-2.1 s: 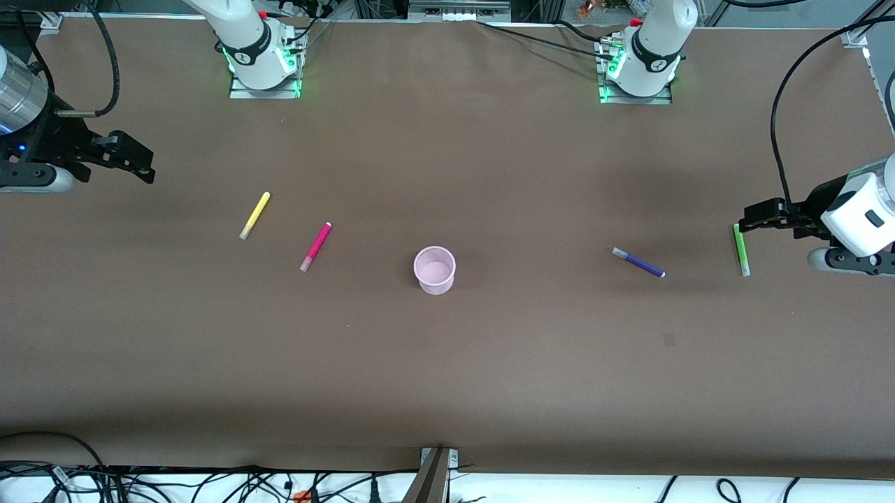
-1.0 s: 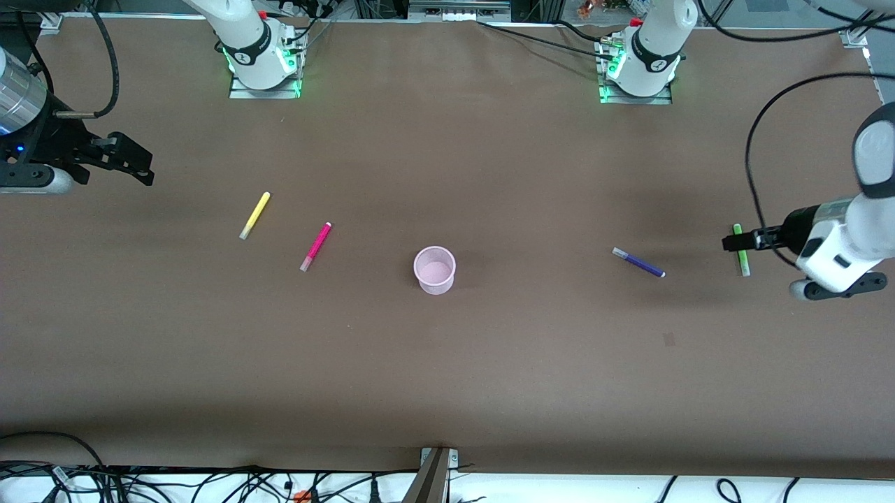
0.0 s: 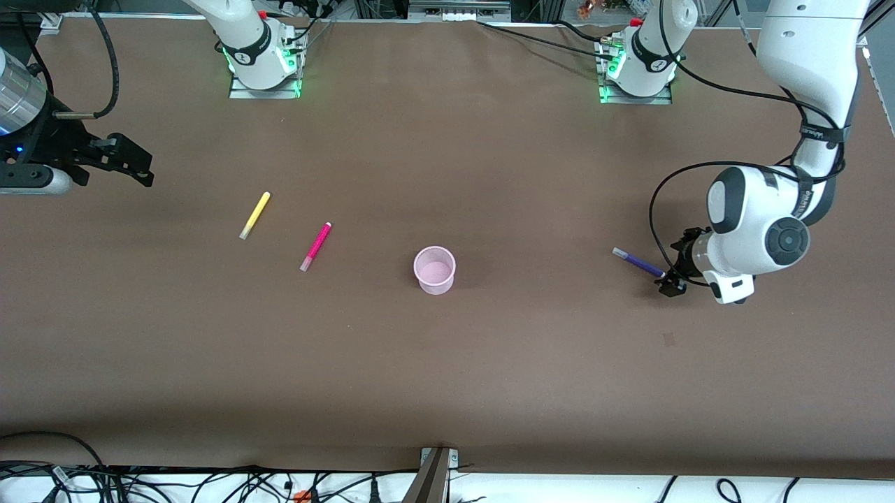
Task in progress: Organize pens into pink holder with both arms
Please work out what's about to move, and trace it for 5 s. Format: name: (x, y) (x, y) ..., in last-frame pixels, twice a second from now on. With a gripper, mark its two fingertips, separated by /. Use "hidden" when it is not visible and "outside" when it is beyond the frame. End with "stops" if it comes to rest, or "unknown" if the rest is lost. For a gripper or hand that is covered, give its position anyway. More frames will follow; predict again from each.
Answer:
purple pen: (639, 263) (639, 263) (639, 263) (639, 263) (641, 266) (627, 273) (575, 273) (523, 272) (494, 271) (465, 269) (446, 269)
robot's left gripper: (657, 283)/(671, 249) (651, 279)/(662, 247) (646, 279)/(656, 247) (640, 278)/(647, 251) (640, 271)/(642, 265) (647, 282)/(649, 276) (579, 280)/(581, 273) (512, 279)/(515, 273) (468, 270)/(473, 265) (457, 275)/(463, 271) (447, 278)/(453, 274)

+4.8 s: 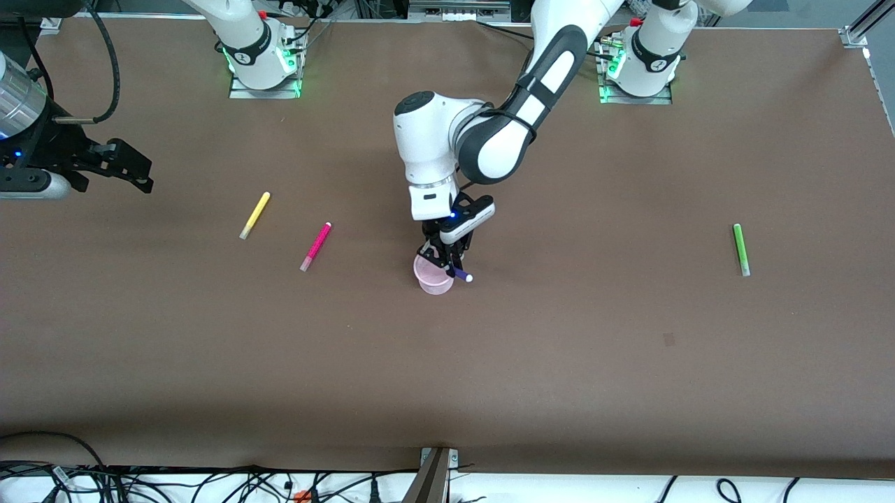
pink pen: (316, 246) (316, 246) (316, 246) (316, 246) (316, 246) (316, 246) (316, 246) (317, 244) (348, 238) (413, 248) (446, 259)
robot's left gripper: (449, 275)/(455, 271) (448, 279)/(454, 275) (447, 279)/(453, 275) (444, 284)/(461, 272) (449, 302)/(480, 277) (521, 305)/(556, 275) (636, 282)/(682, 262) (706, 257)/(759, 255) (734, 246)/(785, 251) (722, 240)/(772, 245) (719, 240)/(769, 246)
robot's right gripper: (89, 186)/(147, 188) (118, 216)/(172, 217) (171, 240)/(217, 241) (224, 242)/(262, 251) (278, 247)/(306, 259) (303, 234)/(326, 247) (312, 233)/(328, 243) (318, 236)/(323, 239) (346, 223)/(351, 227) (424, 239)/(427, 245) (457, 251)/(458, 257)

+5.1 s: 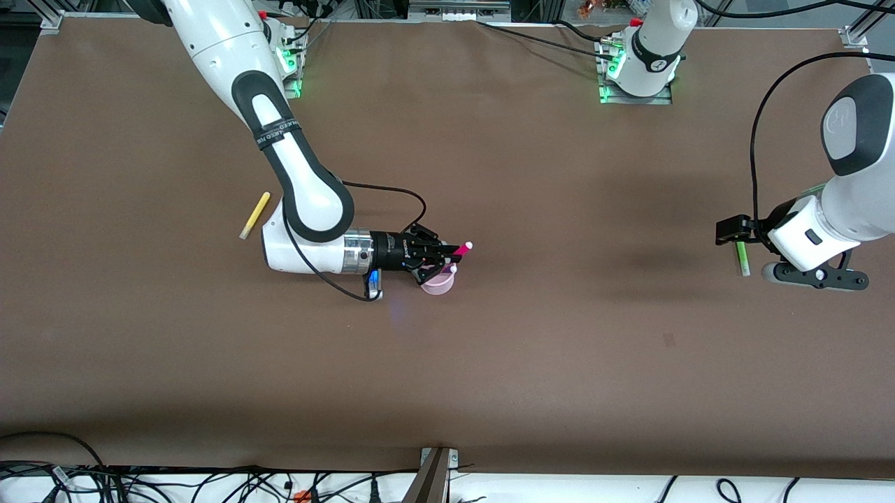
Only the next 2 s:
pink pen: (449, 260) (445, 264) (436, 274) stops
robot's right gripper: (458, 251)/(459, 257) (455, 255)/(457, 265) (410, 263)/(419, 296) (334, 257)/(364, 277) (170, 189)/(218, 194)

